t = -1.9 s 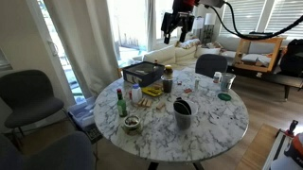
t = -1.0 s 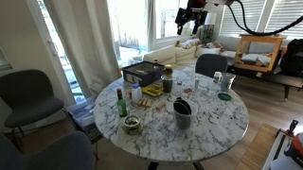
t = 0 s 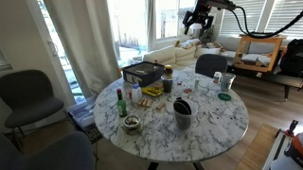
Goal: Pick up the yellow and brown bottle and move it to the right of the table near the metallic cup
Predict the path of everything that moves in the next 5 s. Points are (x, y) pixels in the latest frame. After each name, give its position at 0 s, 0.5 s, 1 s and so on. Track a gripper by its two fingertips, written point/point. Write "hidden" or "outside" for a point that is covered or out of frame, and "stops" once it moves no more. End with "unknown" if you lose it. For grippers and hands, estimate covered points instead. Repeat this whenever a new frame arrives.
gripper: (200, 36)/(186, 35) (198, 33)/(185, 32) (188, 33)/(178, 34) (185, 33)/(175, 34) (177, 40)/(167, 40) (168, 54)/(158, 56) (175, 58)/(165, 60) (176, 60)/(167, 62) (176, 62)/(167, 63) (174, 65)/(165, 66) (173, 67)/(165, 68)

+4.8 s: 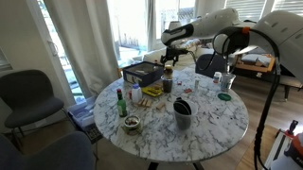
yellow and brown bottle: (168, 74) (169, 71) (169, 67) (171, 64) (173, 62) (179, 61) (189, 63) (200, 65) (210, 69) (221, 73) (224, 80)
gripper: (174, 66)/(165, 67) (171, 68)/(165, 69) (172, 64)/(166, 65) (175, 51)/(169, 52) (176, 50)/(171, 51) (181, 52)/(175, 54) (194, 53)/(187, 54) (206, 56)/(199, 57) (219, 66)/(211, 66) (234, 68)/(224, 67) (233, 71)/(224, 69)

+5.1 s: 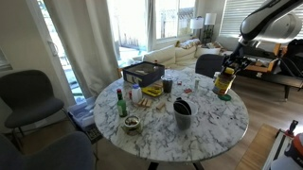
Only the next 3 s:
yellow and brown bottle: (224, 82) (221, 94) (228, 89) (235, 88) (233, 90) (233, 92) (233, 93)
gripper: (232, 74)/(223, 72) (228, 85)/(218, 84) (235, 82)/(225, 80) (242, 80)/(231, 79) (240, 82)/(230, 81) (240, 84)/(230, 82) (241, 85)/(230, 84)

